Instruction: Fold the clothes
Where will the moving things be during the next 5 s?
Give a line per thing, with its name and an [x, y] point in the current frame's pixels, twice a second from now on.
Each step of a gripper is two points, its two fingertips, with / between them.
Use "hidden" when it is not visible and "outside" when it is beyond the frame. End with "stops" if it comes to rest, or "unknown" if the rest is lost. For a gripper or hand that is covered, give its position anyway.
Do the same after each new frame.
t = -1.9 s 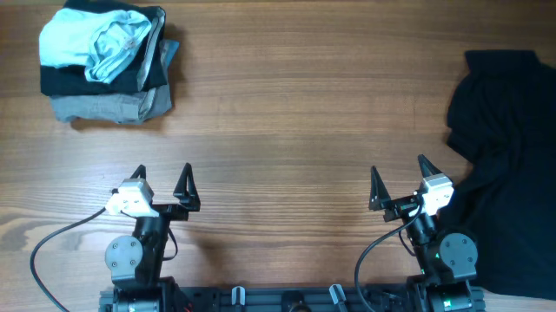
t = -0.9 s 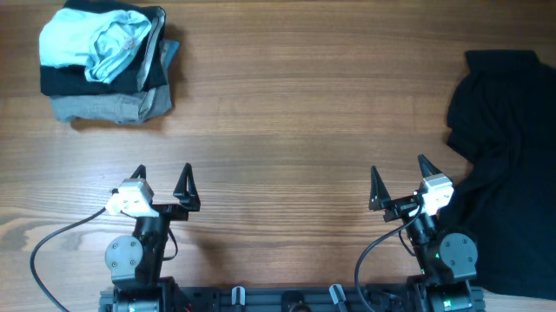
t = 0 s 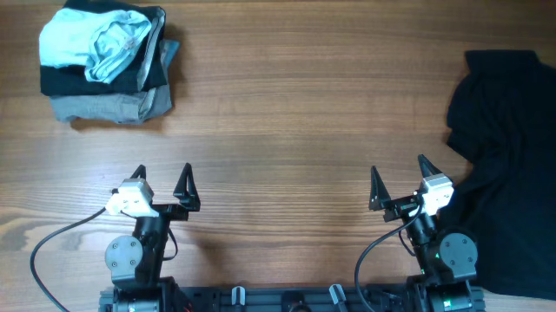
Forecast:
robot's left gripper: [144, 166]/[186, 165] [144, 166]/[186, 165] [144, 166]/[186, 165] [144, 166]/[186, 165] [144, 166]/[186, 165] [144, 166]/[186, 165] [144, 166]/[186, 165] [144, 166]/[186, 165] [144, 166]/[186, 165] [143, 158]/[188, 162] [144, 128]/[186, 122]
robot's right gripper: [372, 169]/[418, 158] [372, 169]/[418, 158] [372, 169]/[418, 158] [372, 169]/[418, 158] [372, 169]/[418, 158] [372, 169]/[418, 158] [372, 169]/[418, 158] [372, 169]/[418, 158] [372, 169]/[418, 158] [373, 169]/[415, 159] [370, 137]/[416, 135]

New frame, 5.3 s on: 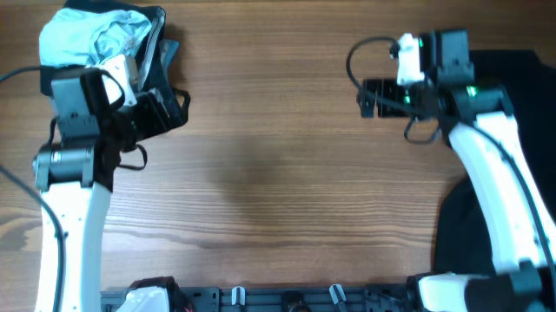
black t-shirt: [509, 173] [509, 173] [505, 174] [501, 175] [459, 165] [400, 150] [399, 151] [396, 150] [354, 146] [341, 146] [339, 146]
robot's left gripper: [147, 111]/[187, 97] [157, 121]/[194, 107] [157, 121]/[194, 107] [157, 121]/[194, 107] [152, 115]/[190, 101] [140, 95]/[180, 88] [250, 94]/[273, 100] [266, 109]/[273, 111] [193, 106]/[193, 106] [207, 104]/[231, 103] [228, 116]/[256, 118]
robot's right gripper: [357, 95]/[401, 93] [452, 94]/[483, 115] [448, 106]/[460, 113] [456, 116]/[456, 117] [337, 104]/[338, 104] [249, 171]/[266, 159] [363, 88]/[398, 95] [381, 89]/[415, 102] [393, 99]/[428, 113] [457, 117]/[479, 137] [460, 125]/[471, 136]

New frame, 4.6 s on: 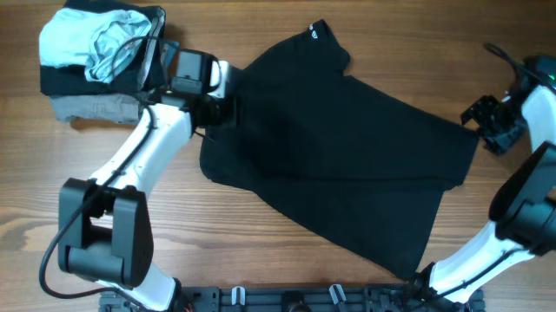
black t-shirt: [341, 146] [339, 146] [365, 130] [381, 121] [381, 121] [375, 124] [362, 132] [356, 135] [360, 129] stops
robot's left gripper: [218, 110]/[243, 110] [227, 115]/[257, 118] [224, 116]/[259, 120] [232, 151]/[261, 155] [266, 186]/[286, 193] [274, 188]/[274, 189] [224, 181]/[231, 182] [219, 175]/[243, 177] [239, 182]/[265, 187] [251, 189]/[272, 192] [262, 221]/[283, 229]
robot's right gripper: [465, 121]/[486, 142] [464, 126]/[465, 127] [513, 33]/[532, 54] [499, 71]/[519, 103] [466, 100]/[488, 130] [452, 120]/[474, 149] [430, 161]/[452, 189] [460, 187]/[460, 187] [472, 141]/[477, 147] [463, 136]/[470, 145] [461, 136]/[468, 146]

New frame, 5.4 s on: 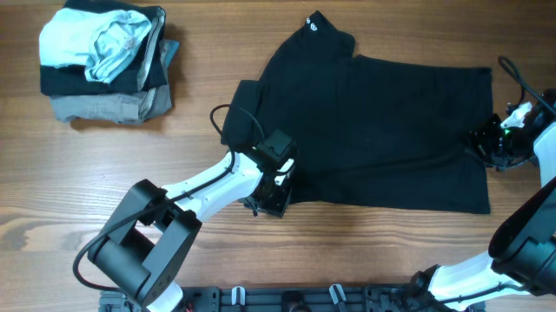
black t-shirt: [359, 127] [357, 126] [353, 130] [344, 137] [336, 141] [340, 136] [349, 128] [354, 124] [355, 122] [353, 120] [349, 125]
robot's left gripper: [267, 206]/[283, 212] [255, 198]/[274, 200] [265, 196]/[266, 196] [223, 218]/[224, 218] [209, 215]/[209, 215] [206, 213]/[211, 213] [224, 179]/[245, 179] [256, 167]/[257, 167] [258, 105]/[271, 106] [245, 170]/[269, 170] [257, 194]/[266, 197]
robot's right gripper: [461, 136]/[468, 146] [461, 136]/[468, 147] [461, 136]/[468, 147] [460, 136]/[468, 147] [445, 157]/[463, 178] [476, 129]/[476, 129] [466, 115]/[481, 134] [464, 119]/[480, 139] [446, 117]/[465, 136] [446, 122]/[465, 141] [446, 124]/[466, 143]

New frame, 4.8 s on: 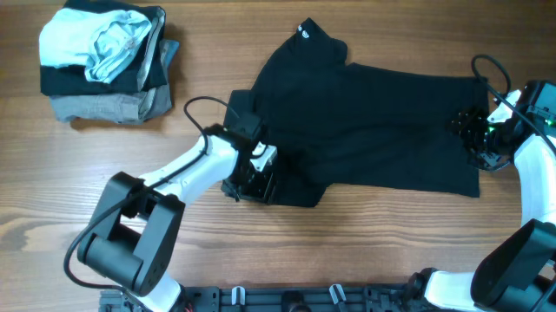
black t-shirt: [352, 120] [344, 132] [340, 138] [340, 139] [337, 139] [327, 139] [312, 140] [310, 141] [313, 142] stops
robot's left gripper: [251, 196]/[274, 202] [251, 230]/[251, 230] [246, 244]/[252, 244] [256, 152]/[259, 153] [240, 125]/[240, 125] [206, 120]/[206, 120] [183, 133]/[187, 130] [181, 124]/[195, 117] [179, 153]/[199, 144] [212, 219]/[237, 214] [234, 250]/[251, 245]
robot's right gripper: [446, 124]/[466, 143] [446, 124]/[466, 144] [448, 125]/[468, 145] [447, 126]/[469, 147] [445, 128]/[468, 150] [449, 126]/[480, 153] [435, 172]/[457, 195] [442, 191]/[442, 192] [465, 202]/[466, 203] [470, 204]/[470, 205] [460, 190]/[481, 217]

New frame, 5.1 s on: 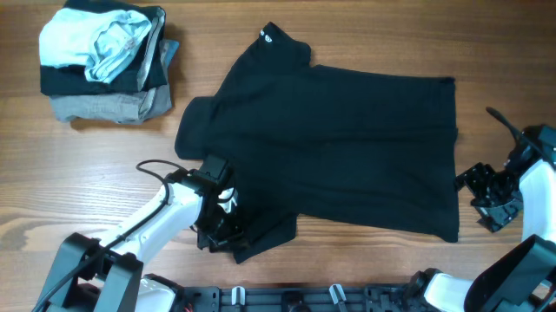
black t-shirt: [316, 146] [316, 146] [317, 144] [325, 133] [334, 117] [333, 116] [332, 116] [330, 117] stops
robot's left gripper: [237, 249]/[250, 245] [244, 246]/[244, 246] [243, 246]/[243, 246] [252, 182]/[252, 182] [240, 132]/[240, 132] [230, 130]/[249, 125] [225, 155]/[243, 155] [206, 146]/[206, 146] stops
robot's right gripper: [458, 191]/[480, 219] [445, 220]/[456, 241] [451, 225]/[451, 225] [462, 194]/[462, 195] [467, 165]/[467, 166] [470, 160]/[470, 161] [469, 161]/[470, 162] [467, 167]/[467, 168] [463, 140]/[466, 144] [442, 160]/[454, 180] [451, 163]/[452, 163]

